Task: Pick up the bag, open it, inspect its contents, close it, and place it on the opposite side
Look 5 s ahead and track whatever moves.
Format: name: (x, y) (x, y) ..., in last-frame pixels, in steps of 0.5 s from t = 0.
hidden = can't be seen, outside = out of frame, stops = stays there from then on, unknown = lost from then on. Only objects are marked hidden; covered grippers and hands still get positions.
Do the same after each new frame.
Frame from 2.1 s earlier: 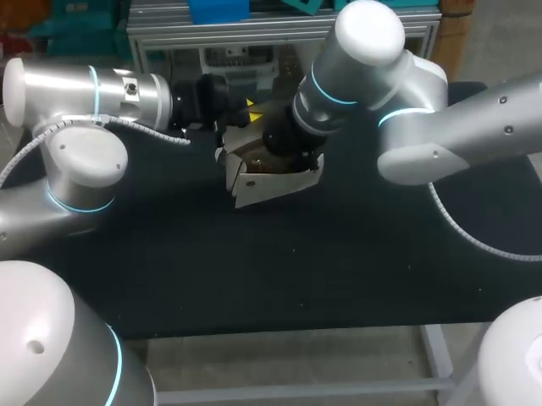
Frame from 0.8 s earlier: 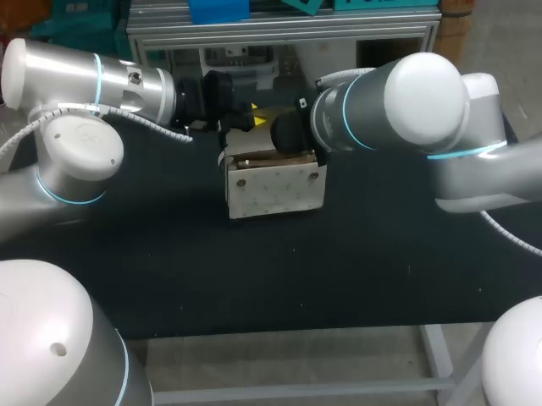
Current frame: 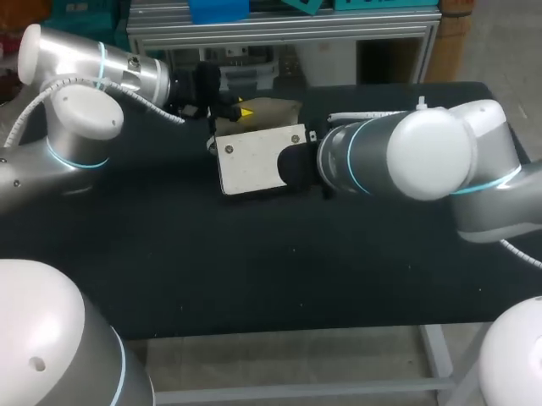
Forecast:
white handbag: (262, 149) (261, 167) (262, 171) (263, 176) (263, 180) (263, 181) (264, 182) (264, 184) stops
robot's left gripper: (246, 110) (248, 127) (248, 140) (251, 145) (253, 146) (253, 148) (255, 149) (255, 154) (255, 161) (251, 158) (250, 179)
robot's right gripper: (304, 157) (298, 162) (298, 185) (298, 188) (293, 199) (292, 193) stops

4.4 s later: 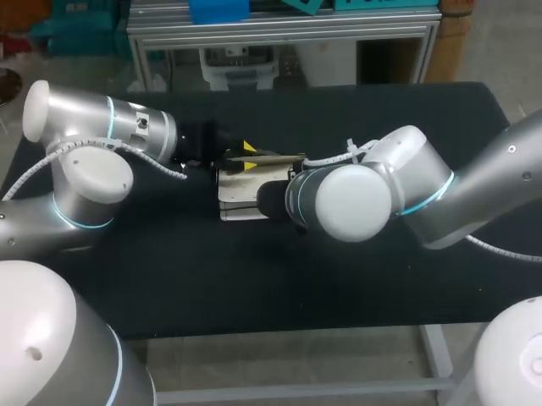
robot's left gripper: (249, 157) (251, 176) (253, 182) (245, 184) (254, 175) (253, 176) (246, 190) (257, 186) (251, 182) (244, 178) (233, 163)

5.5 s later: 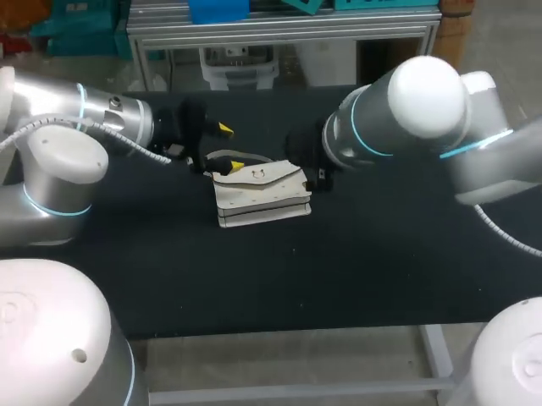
robot's left gripper: (231, 148) (225, 143) (217, 138) (220, 136) (222, 131) (216, 145) (214, 149) (221, 160) (212, 166) (217, 174) (221, 182)
robot's right gripper: (309, 159) (309, 141) (328, 133) (323, 127) (322, 118) (329, 122) (329, 128) (318, 148) (311, 153) (304, 161) (296, 168)

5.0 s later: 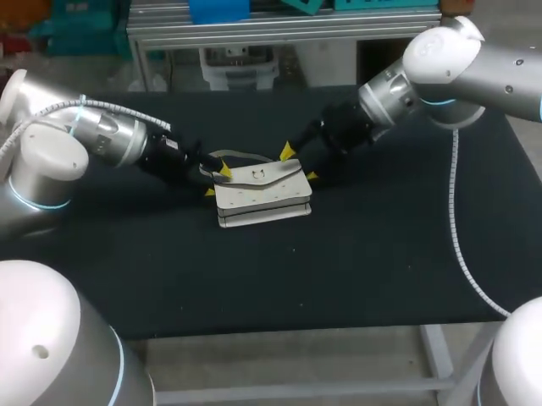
robot's right gripper: (297, 167) (294, 173) (297, 176) (295, 176) (299, 182) (298, 175) (300, 178) (300, 179) (300, 175) stops

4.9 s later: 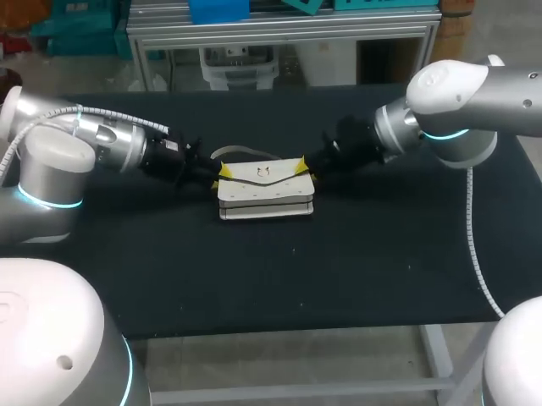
white handbag: (265, 187) (266, 189) (261, 190) (265, 188) (274, 185) (290, 179) (324, 166) (363, 153) (398, 144) (416, 133) (449, 123)
robot's left gripper: (224, 177) (216, 177) (185, 168) (172, 168) (154, 159) (154, 154) (136, 145) (111, 142) stops
robot's right gripper: (303, 174) (303, 172) (305, 180) (302, 185) (326, 170) (337, 167) (360, 156) (409, 143) (444, 136) (450, 130) (494, 107)

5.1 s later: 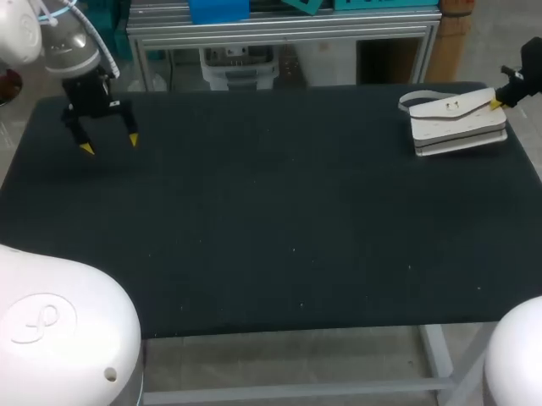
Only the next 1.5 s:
robot's right gripper: (497, 106) (502, 102) (508, 106) (508, 101)

